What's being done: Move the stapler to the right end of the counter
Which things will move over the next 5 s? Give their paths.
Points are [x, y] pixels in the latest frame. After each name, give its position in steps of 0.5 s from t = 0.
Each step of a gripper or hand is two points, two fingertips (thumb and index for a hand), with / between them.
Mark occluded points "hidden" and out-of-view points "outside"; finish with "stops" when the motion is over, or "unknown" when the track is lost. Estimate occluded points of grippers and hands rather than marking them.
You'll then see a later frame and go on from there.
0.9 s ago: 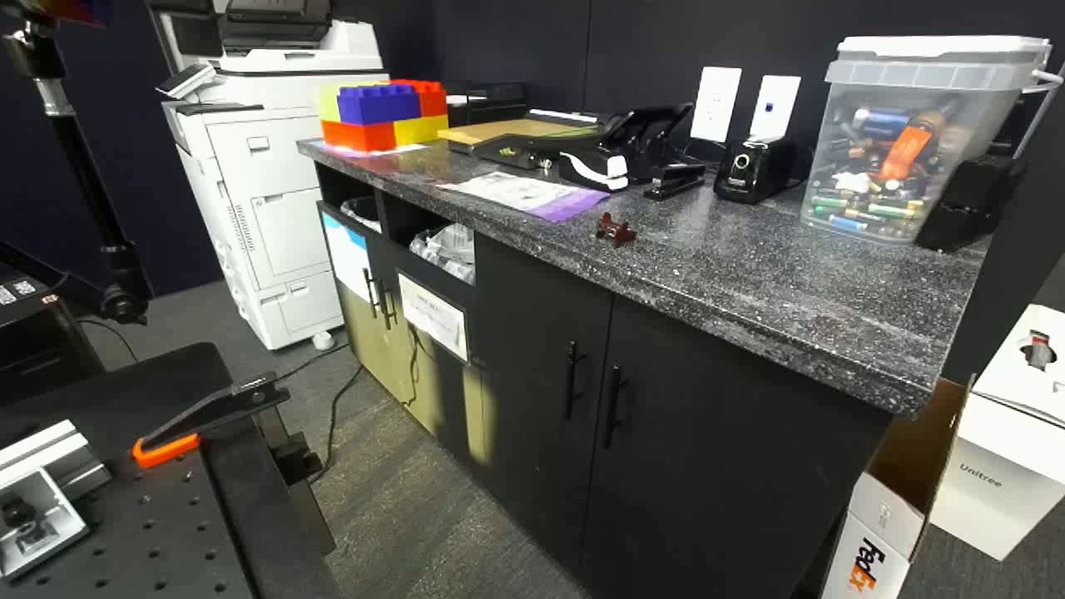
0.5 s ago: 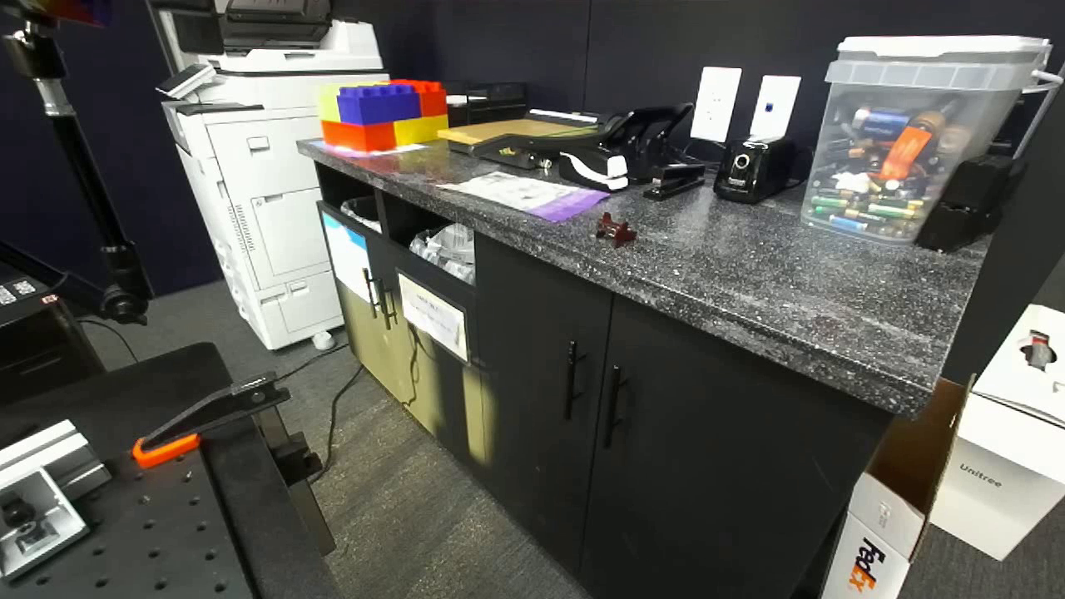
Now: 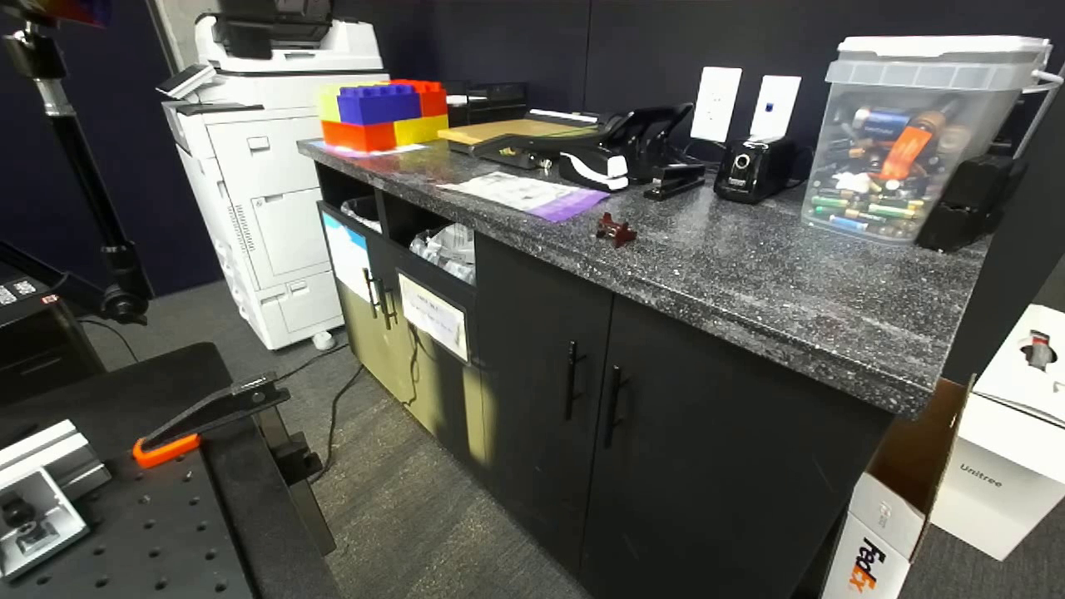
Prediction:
small dark red stapler: [616, 231] [616, 231] [616, 231] [616, 231] [616, 231] [606, 226] [599, 208] [670, 172] [839, 202] [964, 365] [916, 331]
human hand on the right: outside outside outside outside outside [43, 92]/[52, 101] [113, 92]/[123, 100] [171, 89]/[182, 96] [179, 84]/[189, 92] [184, 74]/[194, 82] [118, 67]/[117, 74]
gripper: [244, 23]/[249, 57] [529, 108]/[472, 106] [624, 197]/[571, 179] [658, 217]/[613, 193] [660, 233]/[620, 207] [621, 236]/[587, 215] [610, 228]/[596, 220] [654, 168]/[642, 162] [855, 208]/[832, 203] [1015, 398]/[978, 378] [940, 353]/[912, 339]

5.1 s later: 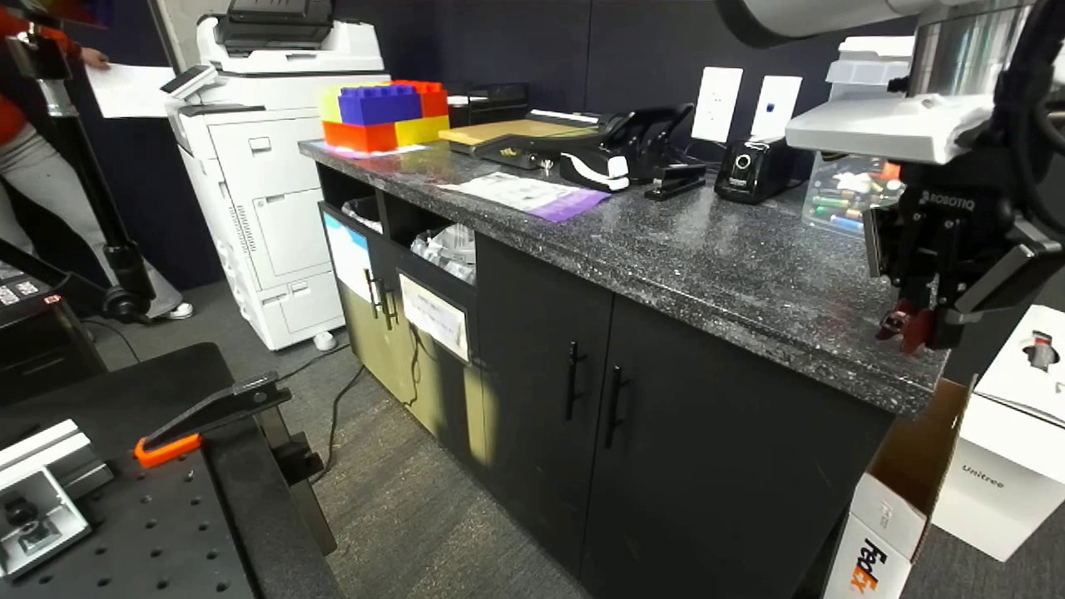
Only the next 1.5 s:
small dark red stapler: [909, 324] [885, 331] [857, 314] [855, 313]
white paper sheet: [131, 90] [31, 150] [5, 205] hidden
gripper: [938, 348]/[911, 334] [922, 350]/[897, 336] [892, 328]/[847, 302] [881, 206]/[811, 184]

